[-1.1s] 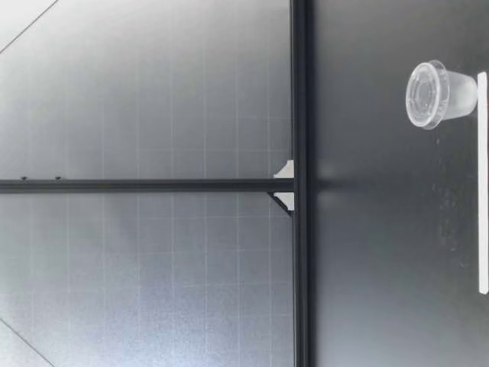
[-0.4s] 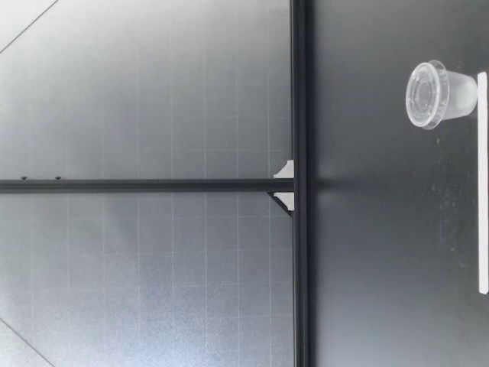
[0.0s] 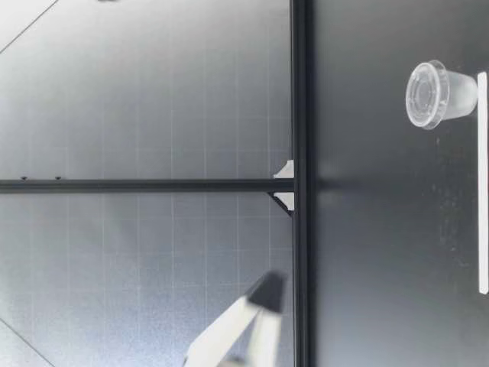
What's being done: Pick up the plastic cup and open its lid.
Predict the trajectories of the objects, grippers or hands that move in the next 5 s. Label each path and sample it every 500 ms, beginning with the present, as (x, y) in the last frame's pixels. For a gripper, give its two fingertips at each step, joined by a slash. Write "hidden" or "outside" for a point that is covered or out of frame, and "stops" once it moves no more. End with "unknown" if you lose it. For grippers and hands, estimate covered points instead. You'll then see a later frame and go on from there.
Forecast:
clear plastic cup: (447, 95) (447, 95) (447, 95) (445, 97) (442, 102) (441, 105) (441, 108) (439, 109) (390, 145) (237, 213) (198, 208)
clear plastic lid: (427, 95) (427, 95) (427, 95) (429, 93) (433, 89) (434, 89) (434, 91) (432, 93) (383, 131) (219, 205) (180, 204)
robot's left gripper: (266, 292)/(266, 293) (339, 211)/(373, 217) (384, 165)/(426, 164) (407, 143)/(453, 137) (413, 131)/(460, 123) (408, 122)/(453, 112) (416, 114)/(462, 102) (434, 111)/(458, 106) (388, 149)/(407, 147) (248, 215)/(247, 221) (224, 210)/(218, 218)
robot's right gripper: outside (175, 37)/(175, 37) (315, 76)/(315, 76) (356, 71)/(356, 71) (387, 62)/(387, 62) (405, 64)/(405, 64) (408, 73)/(408, 73) (408, 73)/(408, 73) (216, 98)/(216, 98) (139, 92)/(126, 103) (210, 105)/(150, 126)

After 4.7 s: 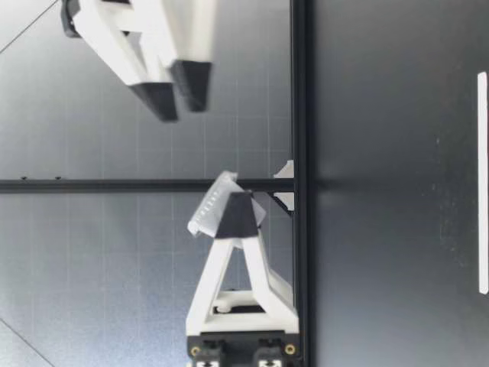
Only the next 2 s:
clear plastic cup: (230, 210) (177, 207) (174, 196) (188, 193) (202, 190)
clear plastic lid: (212, 203) (158, 204) (156, 193) (189, 181) (223, 168)
robot's left gripper: (243, 214)/(240, 221) (193, 212)/(184, 221) (190, 202)/(181, 210) (194, 199)/(185, 207) (218, 193)/(211, 201)
robot's right gripper: (171, 88)/(131, 112) (180, 119)/(115, 127) (168, 135)/(101, 137) (163, 145)/(98, 145) (89, 112)/(30, 105)

